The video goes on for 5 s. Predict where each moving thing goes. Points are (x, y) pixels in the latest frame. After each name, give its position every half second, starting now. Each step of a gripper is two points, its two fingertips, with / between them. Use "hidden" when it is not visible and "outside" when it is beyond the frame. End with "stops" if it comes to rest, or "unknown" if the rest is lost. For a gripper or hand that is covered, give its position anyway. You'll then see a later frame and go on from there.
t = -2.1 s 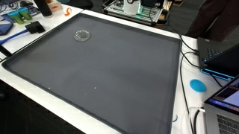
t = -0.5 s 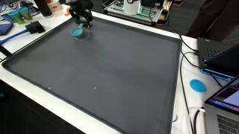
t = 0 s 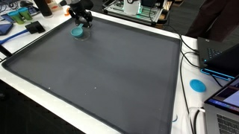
gripper: (81, 23)/(88, 24) (81, 22)/(87, 23) (80, 23)/(87, 23) (79, 23)/(86, 23) stops

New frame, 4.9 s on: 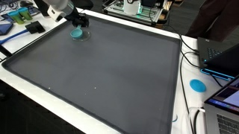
teal measuring scoop: (77, 33) (76, 32) (74, 31) (72, 29) (71, 27) (72, 24) (72, 22) (77, 24) (82, 30) (83, 35) (78, 37)
gripper: (78, 22)/(84, 22) (76, 21)/(83, 22) (75, 22)/(82, 22) (74, 21)/(81, 21) (71, 16)/(79, 17) (68, 10)/(77, 12) (72, 10)/(81, 13) (77, 13)/(87, 17) (83, 19)/(92, 23) (84, 23)/(93, 27) (81, 25)/(90, 30)

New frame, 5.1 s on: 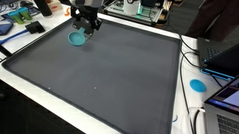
teal measuring scoop: (77, 38) (70, 39) (63, 40) (55, 39) (47, 38) (45, 34) (46, 32) (50, 31) (55, 29) (60, 27) (63, 23)
gripper: (79, 25)/(88, 30) (76, 27)/(85, 31) (70, 28)/(79, 32) (62, 29)/(71, 31) (55, 29)/(63, 29) (56, 28)/(62, 26) (57, 27)/(63, 25) (60, 28)/(66, 25) (64, 28)/(70, 24) (68, 27)/(74, 23) (70, 25)/(77, 21)

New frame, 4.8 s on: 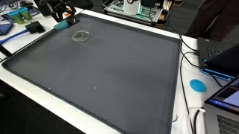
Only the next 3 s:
teal measuring scoop: (62, 25) (64, 21) (68, 17) (69, 13) (67, 9) (67, 3) (68, 1)
gripper: (69, 26)/(75, 23) (72, 22)/(78, 19) (74, 19)/(81, 17) (75, 16)/(83, 14) (73, 10)/(81, 9) outside/(80, 1) outside

